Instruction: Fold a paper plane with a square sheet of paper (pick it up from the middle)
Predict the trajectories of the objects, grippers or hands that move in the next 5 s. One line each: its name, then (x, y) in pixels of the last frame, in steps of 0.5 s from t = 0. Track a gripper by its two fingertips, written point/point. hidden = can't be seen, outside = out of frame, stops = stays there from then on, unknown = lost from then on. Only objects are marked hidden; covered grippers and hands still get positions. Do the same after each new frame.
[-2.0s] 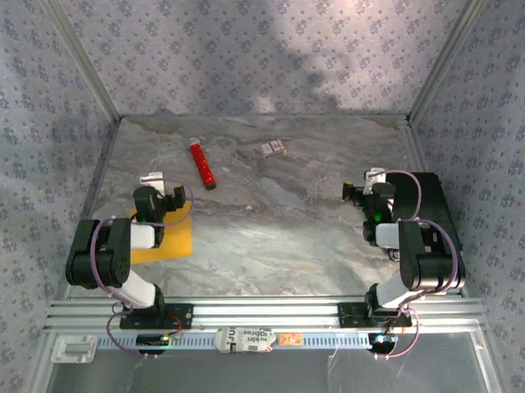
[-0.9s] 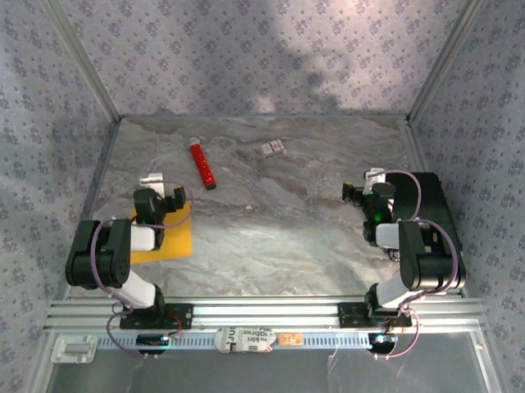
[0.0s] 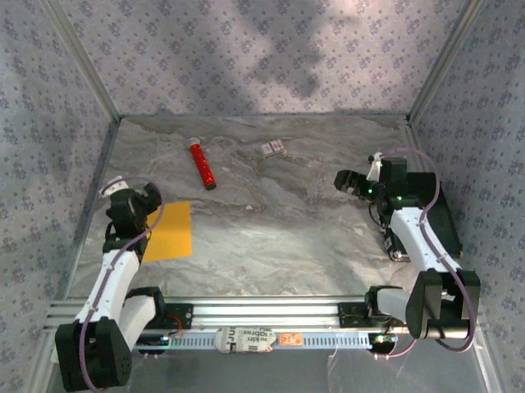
yellow square sheet of paper: (161, 232) (161, 232) (161, 232) (180, 231) (211, 232) (221, 234) (221, 234) (221, 234) (221, 234) (221, 234) (250, 232)
robot's left gripper: (123, 202)/(149, 186) (137, 222)/(162, 205) (159, 230)/(181, 215) (178, 228)/(199, 216) (218, 235)/(240, 223) (209, 228)/(234, 217) (195, 215)/(224, 213) (184, 222)/(210, 215) (204, 232)/(227, 230) (211, 234)/(232, 235) (245, 231)/(267, 233)
robot's right gripper: (339, 178)/(363, 186) (310, 193)/(334, 199) (307, 195)/(331, 202) (308, 200)/(332, 208) (311, 199)/(336, 209) (311, 200)/(336, 209) (302, 199)/(329, 204) (303, 201)/(331, 205) (303, 201)/(331, 205) (304, 201)/(331, 205) (315, 200)/(343, 206)

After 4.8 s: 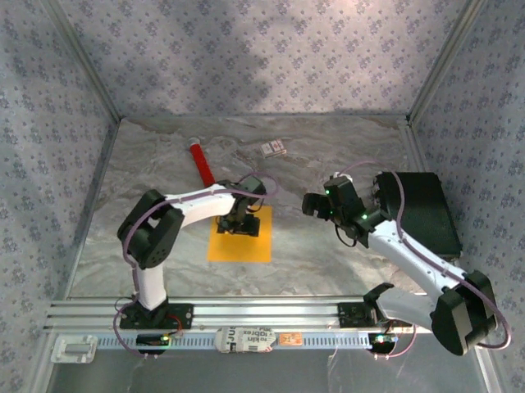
yellow square sheet of paper: (241, 233) (264, 231) (264, 231) (264, 231) (264, 231) (264, 231) (267, 230) (271, 228) (288, 216) (294, 219) (291, 225)
robot's left gripper: (229, 233)/(251, 235) (251, 228)/(274, 229) (251, 226)/(274, 227) (250, 229)/(273, 229) (250, 230)/(273, 230) (251, 230)/(273, 230) (257, 229)/(270, 230) (265, 225)/(274, 224) (282, 215)/(288, 211) (285, 220)/(290, 215) (278, 228)/(285, 224)
robot's right gripper: (309, 201)/(338, 206) (318, 204)/(345, 211) (317, 204)/(343, 211) (317, 204)/(344, 212) (317, 205)/(344, 212) (317, 205)/(344, 212) (322, 202)/(348, 212) (324, 204)/(349, 216) (322, 202)/(339, 217) (314, 202)/(331, 215) (311, 201)/(329, 213)

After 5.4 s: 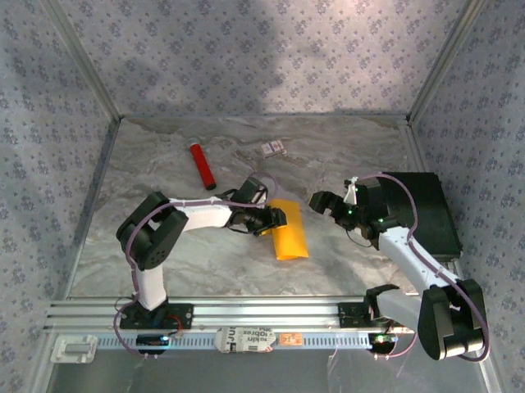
robot's left gripper: (272, 230)/(284, 225) (264, 230)/(275, 226) (261, 232)/(270, 229) stops
robot's right gripper: (311, 202)/(330, 213) (309, 204)/(328, 215) (308, 205)/(327, 217) (308, 205)/(327, 217) (308, 206)/(327, 217) (308, 206)/(328, 218) (307, 206)/(327, 218) (307, 206)/(327, 218) (307, 207)/(327, 218) (306, 210)/(320, 217) (297, 217)/(298, 217)

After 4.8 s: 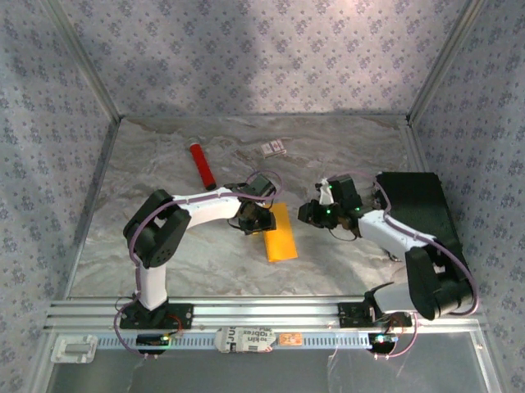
robot's left gripper: (259, 232)/(271, 230) (259, 232)/(271, 230) (259, 232)/(271, 230) (259, 232)/(271, 230) (259, 232)/(271, 230) (261, 221)/(276, 218) (282, 213)/(282, 213) (284, 217)/(284, 217) (281, 222)/(281, 222) (275, 229)/(275, 229) (275, 221)/(275, 221)
robot's right gripper: (297, 216)/(300, 217) (301, 220)/(302, 220) (294, 223)/(294, 223) (282, 227)/(282, 227) (282, 231)/(283, 231) (289, 228)/(289, 228) stops

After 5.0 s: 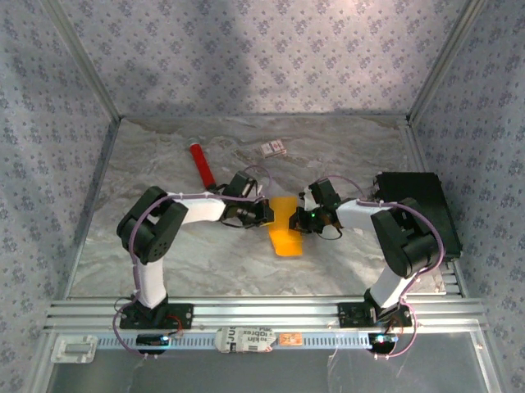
robot's left gripper: (274, 221)/(274, 221) (273, 221)/(273, 221) (276, 212)/(276, 212) (273, 214)/(273, 214) (269, 207)/(270, 207) (269, 204)/(269, 204) (266, 198)/(266, 198) (273, 192)/(274, 192) (277, 230)/(278, 230) (282, 233)/(282, 233) (277, 241)/(278, 240)

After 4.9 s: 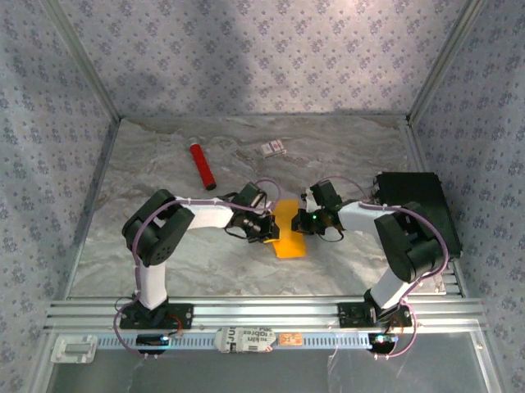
robot's left gripper: (278, 240)/(279, 240) (283, 234)/(284, 234) (278, 250)/(279, 250) (282, 246)/(283, 246) (279, 255)/(280, 254) (275, 261)/(275, 261) (275, 240)/(276, 240) (277, 244)/(277, 244) (276, 238)/(277, 238) (277, 233)/(278, 233) (276, 225)/(277, 225)

